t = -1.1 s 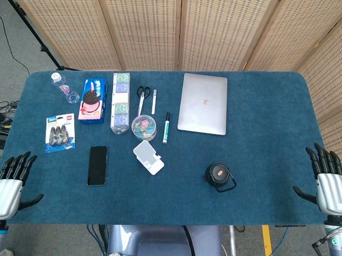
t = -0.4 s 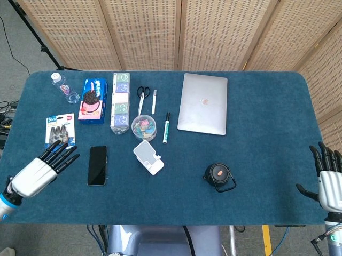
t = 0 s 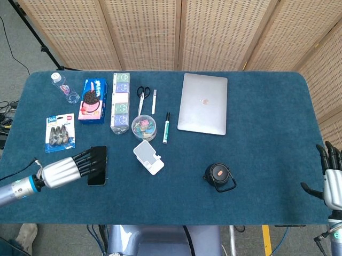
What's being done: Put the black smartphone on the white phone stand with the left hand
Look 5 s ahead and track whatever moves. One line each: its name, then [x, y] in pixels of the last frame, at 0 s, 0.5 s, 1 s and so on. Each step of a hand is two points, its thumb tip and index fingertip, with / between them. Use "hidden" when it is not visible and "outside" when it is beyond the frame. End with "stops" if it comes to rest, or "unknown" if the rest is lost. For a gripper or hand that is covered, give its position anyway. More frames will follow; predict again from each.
black smartphone: [97, 166] [97, 166] [97, 166] [97, 166] [92, 167] [92, 165] [94, 147] [108, 135] [130, 132] [131, 131] [138, 133]
left robot hand: [84, 172]/[103, 170] [90, 173]/[115, 169] [89, 173]/[115, 169] [88, 172]/[114, 167] [85, 172]/[105, 169] [84, 170]/[104, 167] [85, 153]/[105, 149] [100, 142]/[120, 142] [122, 135]/[143, 140] [126, 139]/[145, 138] [132, 141]/[153, 137]

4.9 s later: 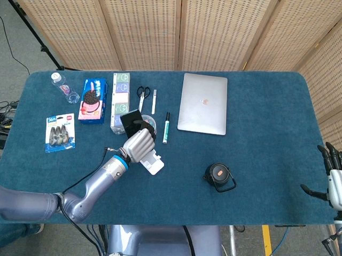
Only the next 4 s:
black smartphone: [137, 132] [145, 136] [144, 137] [145, 139] [145, 140] [143, 142] stops
left robot hand: [131, 140]/[151, 137] [137, 146]/[158, 139] [136, 148]/[157, 139] [137, 150]/[158, 141] [136, 151]/[160, 138] [134, 151]/[166, 132] [134, 149]/[170, 126] [129, 143]/[158, 121] [124, 140]/[137, 119]

